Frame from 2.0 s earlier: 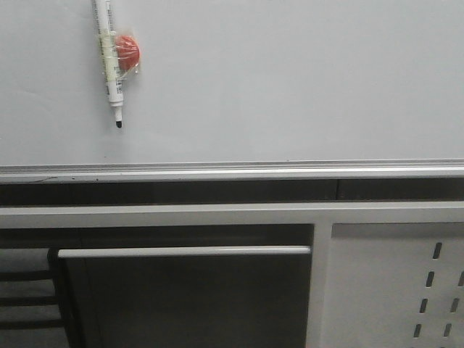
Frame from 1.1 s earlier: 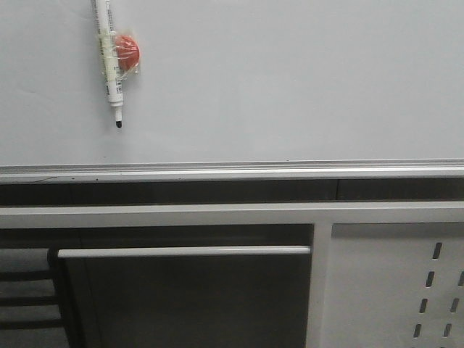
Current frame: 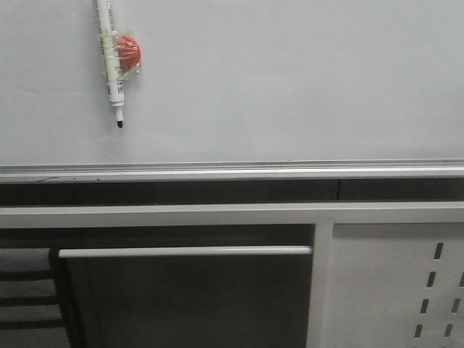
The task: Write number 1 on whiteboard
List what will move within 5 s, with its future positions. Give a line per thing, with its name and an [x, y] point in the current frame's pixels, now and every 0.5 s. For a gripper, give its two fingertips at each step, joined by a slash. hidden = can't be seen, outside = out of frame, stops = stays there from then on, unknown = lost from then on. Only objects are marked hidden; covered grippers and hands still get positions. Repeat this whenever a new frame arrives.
white marker with red magnet: [112, 52] [112, 52] [112, 52] [112, 52] [114, 52] [153, 57] [244, 86] [316, 114] [324, 106] [322, 108] [352, 79]
robot's left gripper: outside outside [33, 49]/[57, 38] [82, 37]/[110, 37] [114, 41]/[125, 41] [130, 26]/[138, 26] [246, 98]/[253, 104] [313, 119]/[323, 126] [327, 104]/[336, 110] [327, 110]/[336, 116] [288, 88]/[320, 105]

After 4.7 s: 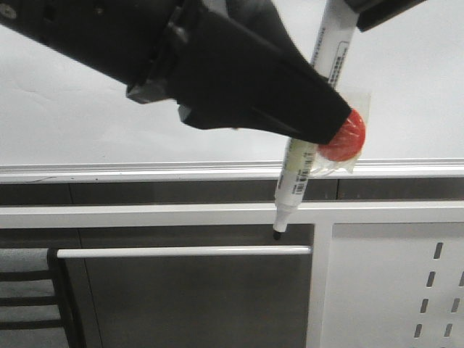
white marker with red magnet: [320, 109] [373, 59] [425, 10] [433, 0] [356, 1] [301, 1] [306, 9] [318, 32] [298, 40] [272, 4] [262, 11]
robot's left gripper: [324, 112]/[334, 118] [218, 17]/[252, 20] outside outside outside outside outside outside outside outside [211, 47]/[220, 45]

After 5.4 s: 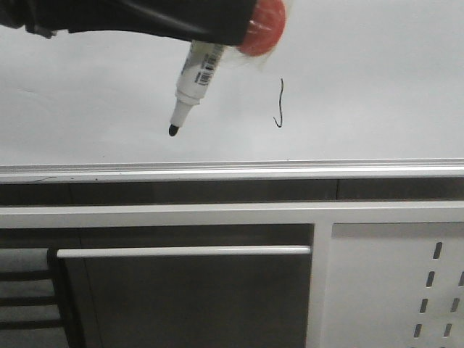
white marker with red magnet: [231, 11] [233, 15] [150, 25] [73, 35] [113, 30] [137, 41] [138, 44] stops
robot's left gripper: [223, 34]/[236, 32] [228, 42]/[233, 43] [146, 37]/[153, 38] [72, 30]/[81, 33] [114, 21]/[123, 23] [136, 40]/[145, 42] [128, 42]/[148, 46] [63, 1]/[107, 2] outside stops

